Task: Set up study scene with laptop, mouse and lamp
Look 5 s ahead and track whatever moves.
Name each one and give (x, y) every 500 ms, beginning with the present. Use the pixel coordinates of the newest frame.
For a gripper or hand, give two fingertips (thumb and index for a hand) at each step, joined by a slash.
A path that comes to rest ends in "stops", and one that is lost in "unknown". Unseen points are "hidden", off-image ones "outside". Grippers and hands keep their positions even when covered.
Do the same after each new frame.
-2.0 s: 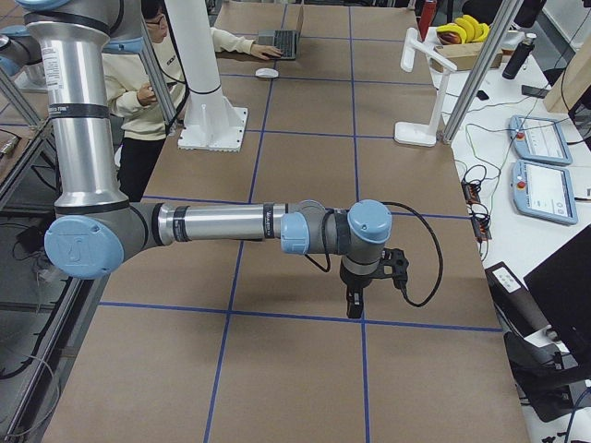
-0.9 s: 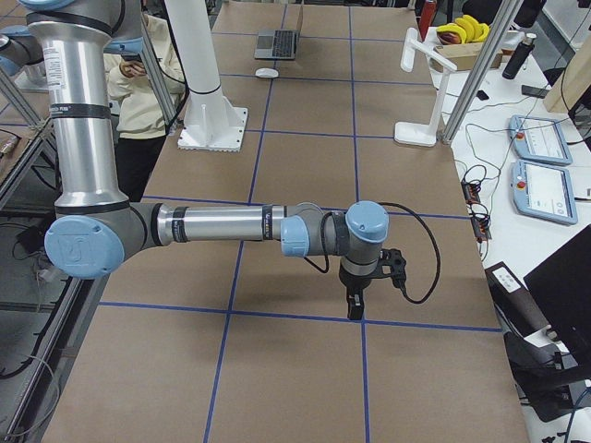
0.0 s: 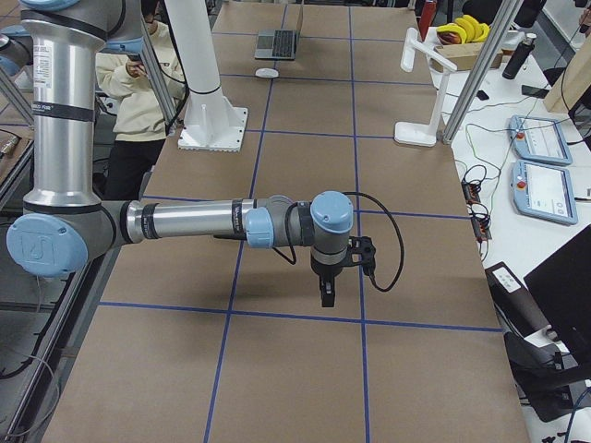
grey laptop: (279, 42) (279, 42) (279, 42) (279, 42) (279, 42) (281, 43) (289, 46) (307, 50) (327, 56) (336, 73) (344, 92)
hand on the left: (139, 63)/(145, 68) (139, 60)/(145, 68) (146, 77)/(151, 85) (154, 95)/(157, 104) (162, 113)/(163, 122) stops
hand on the right: (134, 62)/(127, 66) (132, 59)/(126, 59) (139, 57)/(134, 58) (148, 55)/(144, 58) (156, 53)/(153, 57) stops
robot's left gripper: outside outside (299, 3)/(315, 5) (293, 9)/(309, 12) (294, 12)/(305, 14) (303, 15)/(304, 15) (310, 15)/(311, 16) (330, 12)/(331, 13) (348, 11)/(349, 11) (359, 29)/(360, 29) (366, 49)/(368, 49)
robot's right gripper: (324, 272)/(326, 303) (324, 269)/(327, 300) (323, 266)/(326, 297) (322, 263)/(325, 294) (322, 262)/(325, 293) (320, 261)/(323, 292) (317, 263)/(319, 294) (309, 269)/(310, 300) (303, 273)/(303, 305) (301, 276)/(301, 307) (297, 278)/(296, 309)

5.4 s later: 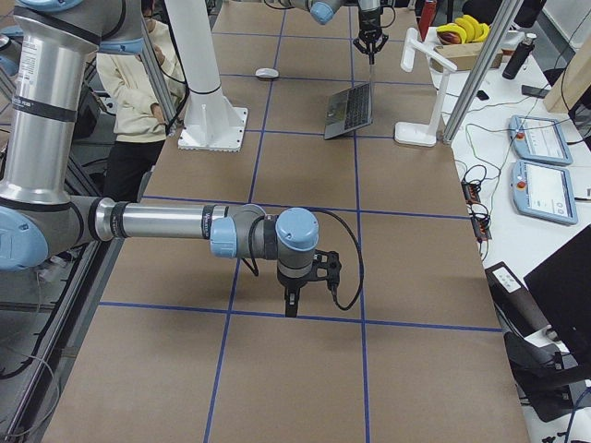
grey laptop: (351, 107) (355, 119) (359, 120) stops
robot's left gripper: (372, 65)/(373, 65) (375, 84)/(377, 84) (379, 91)/(380, 90) (381, 92)/(382, 92) (374, 86)/(388, 83) (355, 62)/(373, 59) (346, 41)/(356, 45) (354, 18)/(357, 25) (351, 5)/(350, 12) outside/(343, 3) outside
robot's right gripper: (293, 280)/(291, 311) (290, 281)/(288, 313) (290, 282)/(288, 314) (290, 282)/(288, 314) (290, 282)/(288, 314) (296, 281)/(294, 313) (300, 276)/(293, 307) (287, 279)/(276, 309) (274, 272)/(264, 300) (268, 249)/(260, 276) (256, 229)/(251, 255)

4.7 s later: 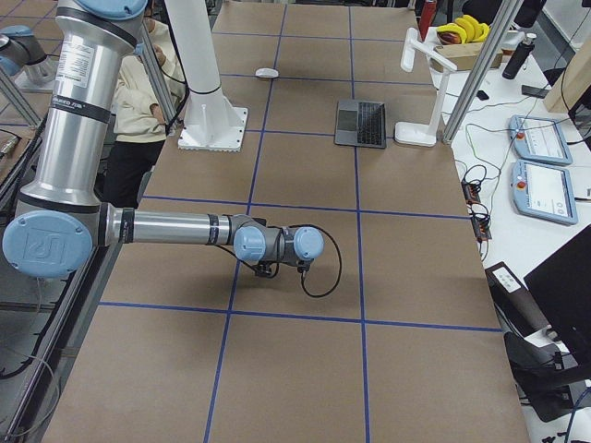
black mouse pad: (240, 227) (240, 227) (240, 227) (240, 226) (244, 221) (254, 216) (282, 200) (322, 179) (346, 159) (349, 140) (352, 121)
robot's left gripper: outside/(341, 2) outside outside outside outside outside outside outside outside stops
robot's right gripper: (262, 240)/(255, 266) (252, 223)/(248, 248) (245, 217)/(241, 241) (245, 218)/(241, 239) (243, 225)/(242, 227) (251, 218)/(251, 218) (286, 203)/(286, 204) (320, 180)/(320, 180) (344, 141)/(344, 141) (342, 120)/(342, 120) (345, 107)/(345, 107)

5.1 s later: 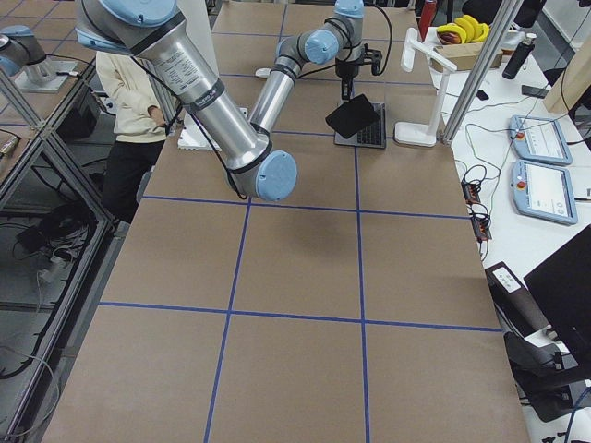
black mouse pad: (353, 116) (345, 149) (343, 161) stops
robot's left gripper: outside outside outside outside outside (312, 10)/(315, 15) (298, 33)/(300, 41) (282, 54)/(281, 65) (273, 65)/(270, 76) stops
robot's right gripper: (346, 107)/(346, 107) (348, 107)/(347, 114) (347, 105)/(346, 121) (332, 133)/(331, 147) (318, 164)/(322, 179) (319, 194)/(327, 210) (324, 221)/(337, 240) (321, 236)/(335, 257) (320, 240)/(333, 262) stops

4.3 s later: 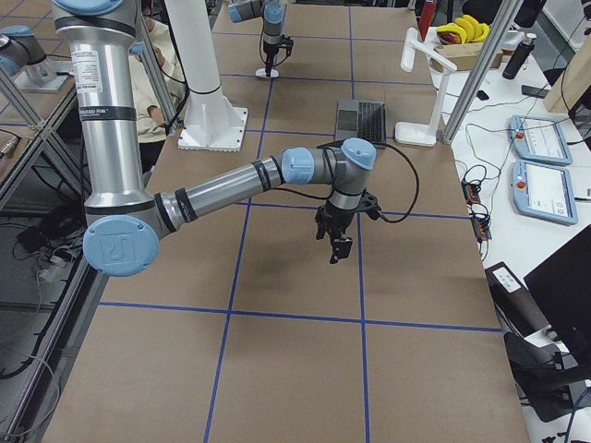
white computer mouse: (267, 73) (267, 72) (267, 72) (267, 71) (273, 73) (285, 82) (301, 94) (316, 106) (330, 126) (331, 139) (331, 151)
robot's left gripper: (273, 65)/(270, 77) (273, 64)/(269, 77) (272, 66)/(269, 77) (271, 68)/(269, 76) (273, 71)/(271, 78) (290, 75)/(288, 81) (307, 87)/(305, 93) (320, 104)/(319, 110) (333, 122)/(334, 130) (337, 138)/(338, 146) (334, 147)/(335, 155)
robot's right gripper: (319, 241)/(333, 263) (320, 240)/(334, 263) (321, 240)/(334, 262) (321, 240)/(334, 262) (321, 243)/(334, 265) (323, 260)/(334, 285) (330, 291)/(339, 320) (331, 294)/(339, 324) (335, 293)/(343, 323) stops

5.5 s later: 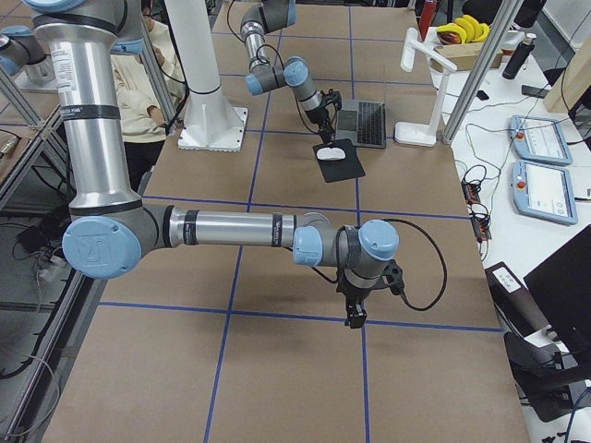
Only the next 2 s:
robot's left gripper: (334, 134)/(334, 147) (331, 88)/(330, 100) (337, 58)/(335, 70) (344, 29)/(341, 41) (346, 3)/(342, 14)
robot's right gripper: (340, 293)/(348, 324) (340, 295)/(348, 327) (342, 299)/(349, 331) (341, 302)/(348, 334) (339, 306)/(345, 340)

